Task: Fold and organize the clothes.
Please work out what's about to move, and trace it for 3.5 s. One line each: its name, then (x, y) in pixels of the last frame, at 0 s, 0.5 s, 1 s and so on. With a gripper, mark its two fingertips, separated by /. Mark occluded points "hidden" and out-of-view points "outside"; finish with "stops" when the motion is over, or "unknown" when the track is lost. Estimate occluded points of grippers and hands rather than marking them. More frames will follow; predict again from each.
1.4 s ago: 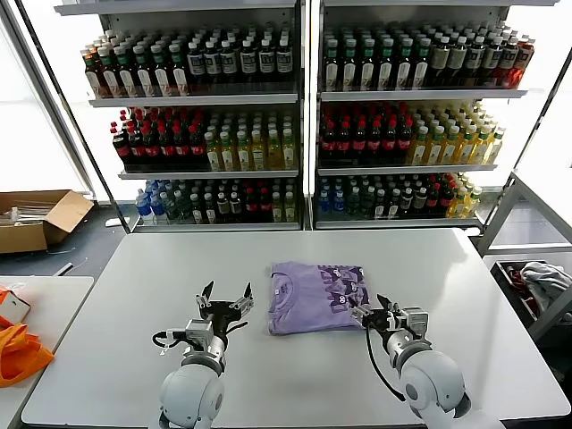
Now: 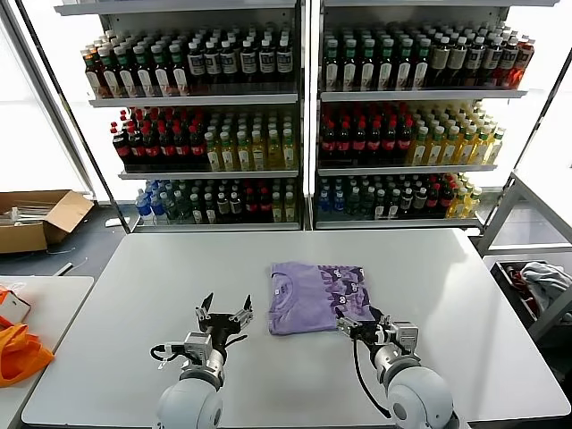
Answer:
robot's left gripper: (214, 293)/(250, 294) (203, 297)/(240, 297) (194, 304)/(230, 303) (193, 307)/(230, 307) (179, 294)/(218, 291) (174, 280)/(214, 279) (183, 282)/(223, 282) (179, 286)/(219, 287)
robot's right gripper: (369, 312)/(335, 312) (336, 259)/(304, 268) (322, 268)/(293, 279) (325, 273)/(297, 283) (355, 244)/(322, 251) (428, 277)/(390, 279) (448, 288)/(408, 289) (450, 284)/(410, 285)

